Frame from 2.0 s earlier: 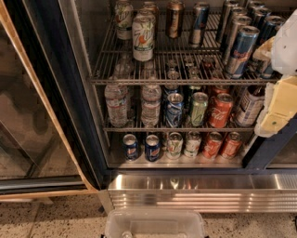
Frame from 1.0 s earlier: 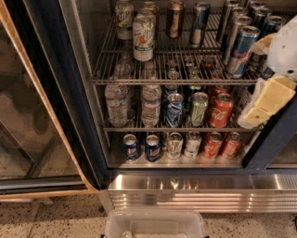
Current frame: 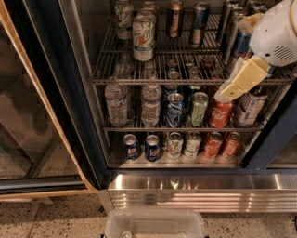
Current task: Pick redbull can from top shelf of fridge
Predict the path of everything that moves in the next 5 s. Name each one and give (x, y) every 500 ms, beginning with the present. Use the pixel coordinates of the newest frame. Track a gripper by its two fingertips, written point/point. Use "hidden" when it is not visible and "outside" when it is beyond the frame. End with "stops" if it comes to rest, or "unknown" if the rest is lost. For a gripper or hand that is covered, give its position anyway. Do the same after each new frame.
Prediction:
robot gripper with yellow fingers: (217, 98)/(239, 25) (209, 104)/(231, 31) (191, 112)/(218, 40) (175, 118)/(207, 46) (168, 120)/(200, 51) (154, 127)/(198, 64) (148, 127)/(206, 72) (149, 119)/(214, 68) (152, 113)/(219, 68) (155, 107)/(224, 68) (150, 101)/(220, 65)

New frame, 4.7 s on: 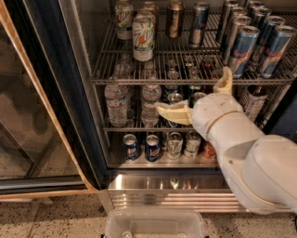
robot gripper with yellow fingers: (155, 105)/(226, 68) (147, 99)/(217, 64) (139, 94)/(209, 60) (133, 84)/(203, 52) (136, 73)/(206, 43) (138, 63)/(208, 34) (139, 57)/(209, 29) (140, 53)/(208, 26) (140, 50)/(204, 26) (141, 47)/(205, 23) (146, 41)/(206, 19)

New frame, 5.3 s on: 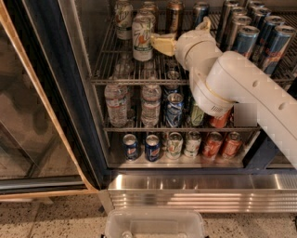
robot gripper with yellow fingers: (151, 36)/(207, 18) (154, 32)/(207, 18) (156, 30)/(208, 17) (158, 28)/(209, 17) (160, 27)/(210, 17) (161, 27)/(208, 17) (161, 26)/(206, 17) (163, 26)/(206, 17) (164, 25)/(207, 17) stops

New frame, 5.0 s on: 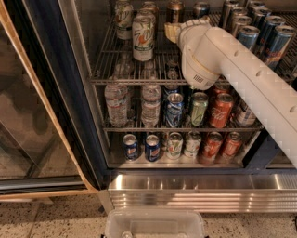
robot gripper with yellow fingers: (166, 24)/(206, 17) (164, 24)/(204, 17) (163, 24)/(203, 17) (163, 21)/(202, 15) (165, 15)/(204, 10) (158, 15)/(212, 10) (151, 16)/(217, 12) (158, 15)/(206, 12) (162, 14)/(200, 12) (167, 15)/(204, 13) (170, 16)/(207, 14)

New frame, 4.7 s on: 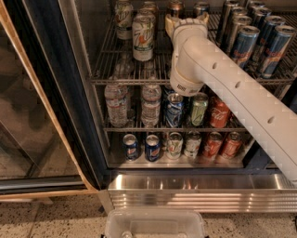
robot gripper with yellow fingers: (168, 16)/(206, 13) (171, 16)/(208, 14) (174, 16)/(210, 14) (175, 17)/(211, 15) (176, 16)/(212, 15) (182, 17)/(215, 15) (186, 17)/(214, 14) (189, 17)/(210, 15) (190, 17)/(207, 16) (190, 17)/(207, 15) (189, 14)/(207, 13)

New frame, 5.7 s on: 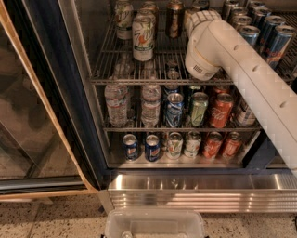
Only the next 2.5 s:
blue and silver Red Bull can: (198, 21) (195, 23) (192, 25) (190, 28) (190, 33) (191, 37)
robot gripper with yellow fingers: (189, 12)/(207, 11) (186, 14)/(205, 12) (182, 17)/(202, 14) (180, 19)/(201, 16) (180, 23)/(201, 19) (180, 27)/(201, 21)

